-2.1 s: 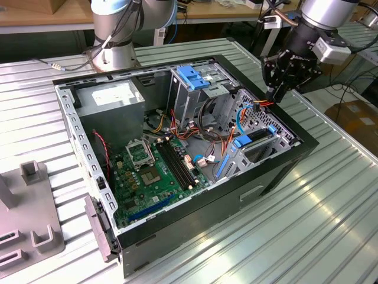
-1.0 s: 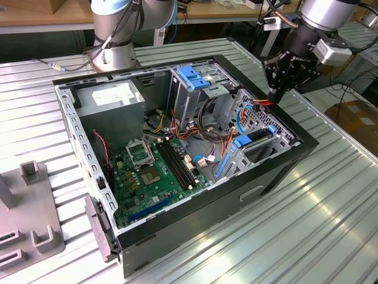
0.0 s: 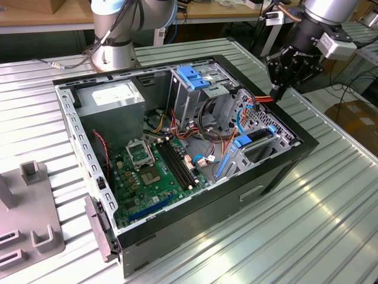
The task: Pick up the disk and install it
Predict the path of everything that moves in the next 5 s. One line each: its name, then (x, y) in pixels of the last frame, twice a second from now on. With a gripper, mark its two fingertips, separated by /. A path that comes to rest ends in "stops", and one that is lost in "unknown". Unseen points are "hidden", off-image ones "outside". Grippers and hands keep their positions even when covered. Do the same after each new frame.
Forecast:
gripper: (273, 94)/(276, 94) (274, 94)/(276, 94) (274, 94)/(277, 94) (274, 94)/(277, 95) (274, 96)/(277, 96) (271, 97)/(274, 98) (270, 99)/(273, 100) (269, 100)/(272, 101) (270, 103)/(272, 104) (270, 102)/(272, 103) (273, 98)/(275, 99)

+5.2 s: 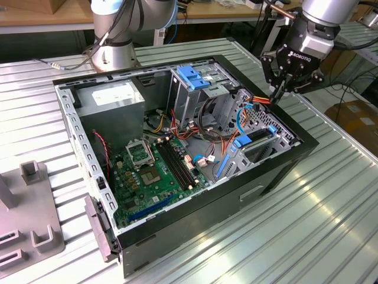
black SATA power connector with coloured wires: (273, 102) (273, 102) (273, 103) (273, 105) (272, 107) (271, 108) (269, 109) (268, 109) (266, 110) (266, 113) (265, 115)
gripper: (273, 98)/(275, 99) (273, 98)/(276, 99) (273, 99)/(276, 101) (273, 102)/(276, 103) (272, 103)/(275, 105) (272, 104)/(274, 105) (271, 104)/(274, 106) (271, 104)/(274, 106) (269, 105)/(271, 107) (268, 106)/(270, 108) (266, 108)/(269, 109)

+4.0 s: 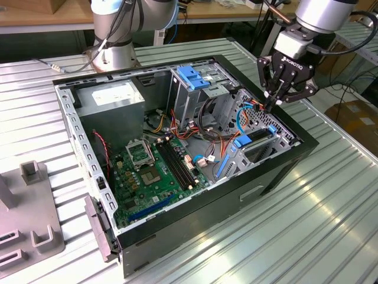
black SATA power connector with coloured wires: (266, 110) (266, 113) (265, 115) (264, 117) (263, 120) (263, 121) (262, 123) (262, 124) (262, 125) stops
gripper: (269, 105)/(271, 107) (268, 106)/(270, 108) (266, 108)/(269, 109) (265, 111)/(267, 113) (267, 115)/(269, 117) (265, 118)/(267, 119) (265, 119)/(267, 121) (265, 120)/(267, 122) (265, 121)/(267, 123) stops

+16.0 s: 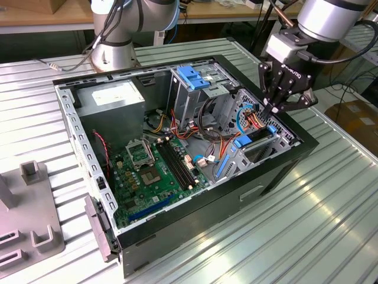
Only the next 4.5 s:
gripper: (268, 115)/(268, 115) (266, 115)/(266, 115) (264, 110)/(264, 110) (264, 107)/(264, 107) (263, 103)/(263, 103) (260, 101)/(260, 101) (260, 101)/(260, 101) (261, 101)/(262, 101) (261, 100)/(263, 102) (260, 102)/(265, 105)

